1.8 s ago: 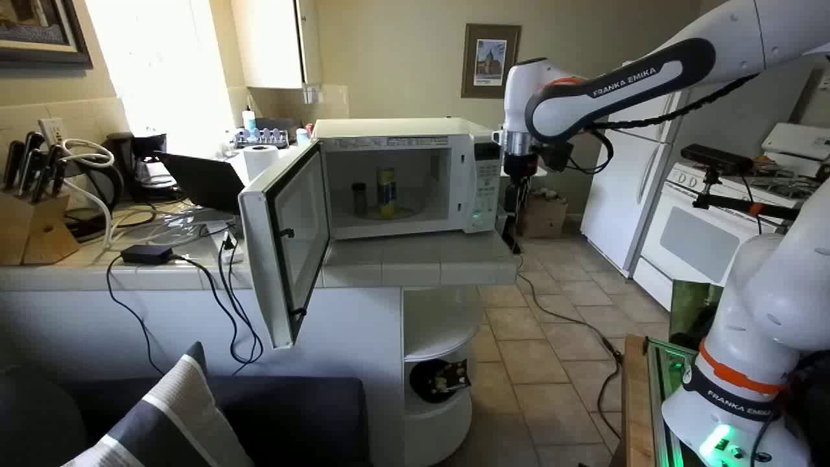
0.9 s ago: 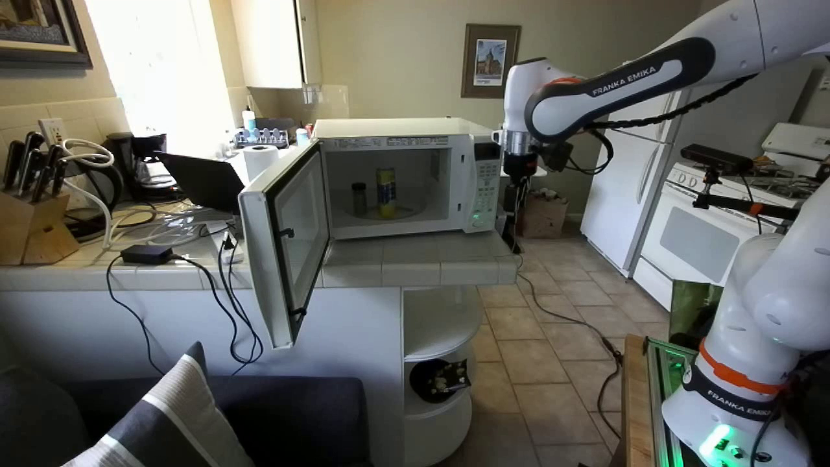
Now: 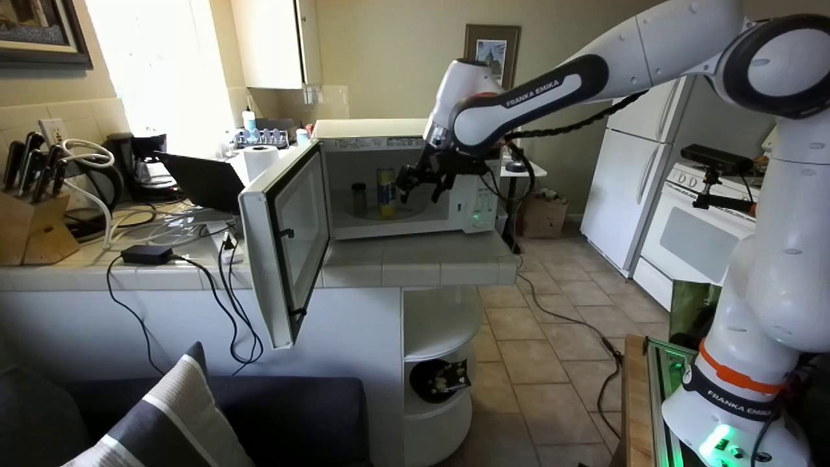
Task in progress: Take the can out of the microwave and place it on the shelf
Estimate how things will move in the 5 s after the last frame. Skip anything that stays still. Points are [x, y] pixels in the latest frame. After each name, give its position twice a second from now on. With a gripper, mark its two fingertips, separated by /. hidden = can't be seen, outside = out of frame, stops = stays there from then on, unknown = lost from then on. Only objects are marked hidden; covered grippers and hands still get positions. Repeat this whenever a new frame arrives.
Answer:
gripper: [433, 200]/[405, 201] [419, 202]/[390, 202] [420, 199]/[391, 199] [419, 195]/[389, 196] [409, 196]/[380, 199] [403, 189]/[375, 195] [399, 181]/[371, 187] [400, 177]/[372, 183] [398, 181]/[376, 185] stops

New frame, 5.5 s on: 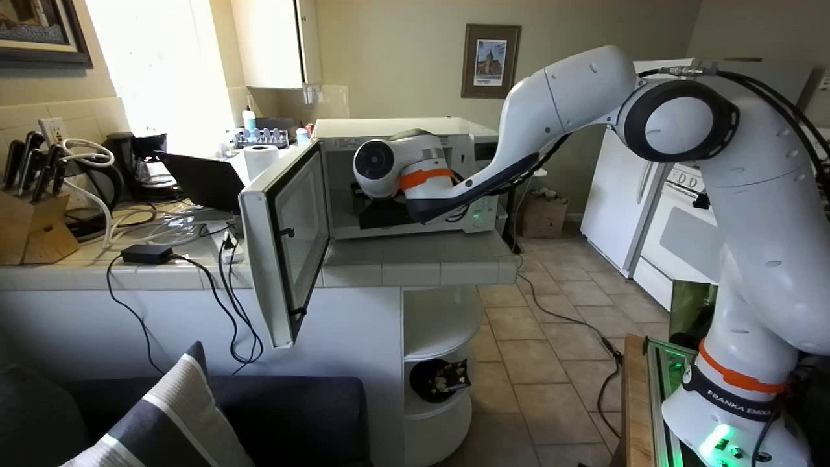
yellow can: hidden [390, 218] [394, 222] [398, 224] [398, 223] [396, 224] hidden hidden hidden hidden [393, 247]
gripper: [395, 194]/[374, 196] [400, 203]/[379, 204] [405, 214]/[384, 215] [408, 215]/[388, 217] [410, 212]/[380, 215] [408, 210]/[378, 216] [407, 212]/[377, 218] [411, 212]/[381, 217] [408, 209]/[388, 211] [405, 214]/[384, 216] [405, 228]/[382, 230]

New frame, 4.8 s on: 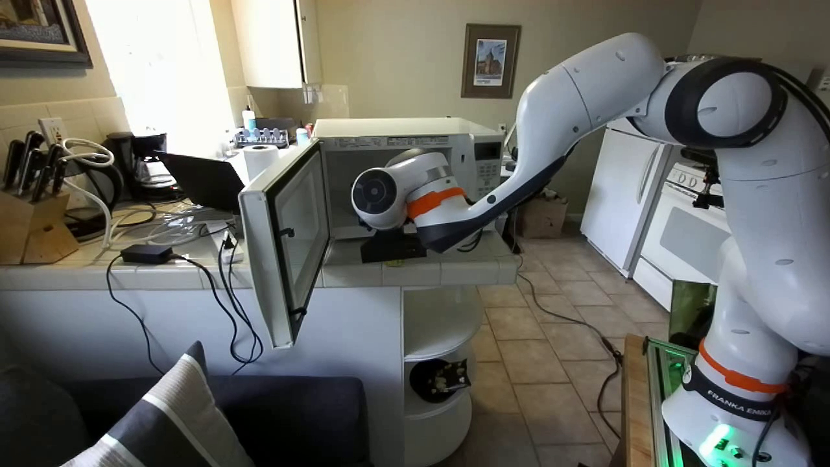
yellow can: [393, 239] [395, 260] [405, 285] [406, 293] hidden hidden hidden [420, 335] [423, 340] [423, 340] [431, 339]
gripper: [403, 221]/[381, 223] [406, 242]/[383, 244] [418, 266]/[395, 268] [414, 272]/[392, 275] [412, 286]/[389, 290] [423, 324]/[400, 327] [433, 310]/[411, 313] [429, 314]/[410, 320] [431, 324]/[412, 332] [431, 325]/[412, 333] [439, 324]/[421, 329]

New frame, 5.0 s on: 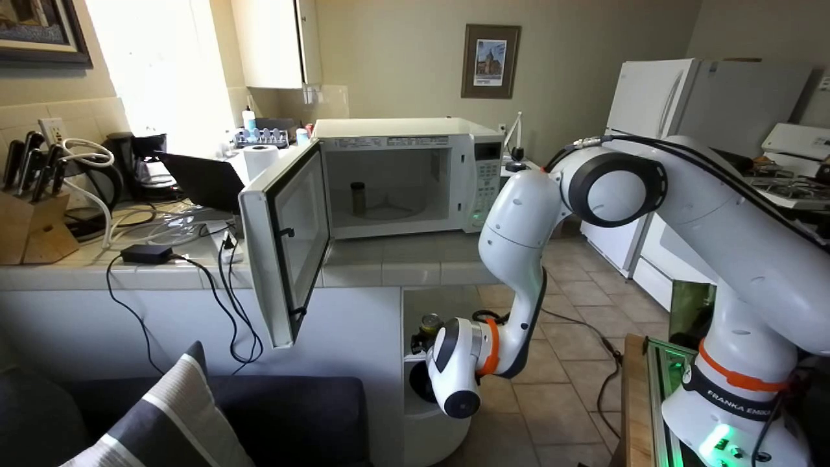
yellow can: [431, 339] [431, 322] stops
gripper: [439, 324]/[421, 329] [439, 308]/[420, 312] [435, 301]/[417, 304] [436, 308]/[418, 312] [436, 312]/[419, 316] [437, 309]/[419, 312] [440, 307]/[414, 313] [436, 316]/[410, 323] [432, 328]/[406, 337] [441, 338]/[414, 347] [451, 341]/[423, 352]

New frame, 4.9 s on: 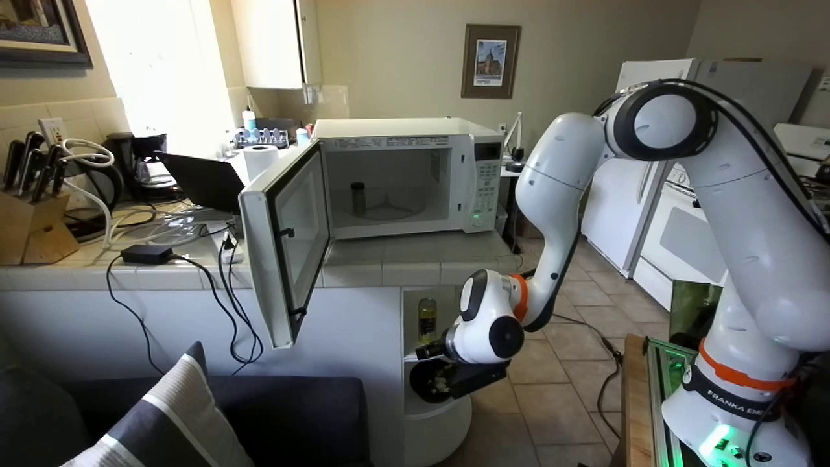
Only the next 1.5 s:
gripper: [449, 340]/[421, 350] [467, 337]/[440, 349] [489, 309]/[462, 318] [493, 251]/[464, 258]

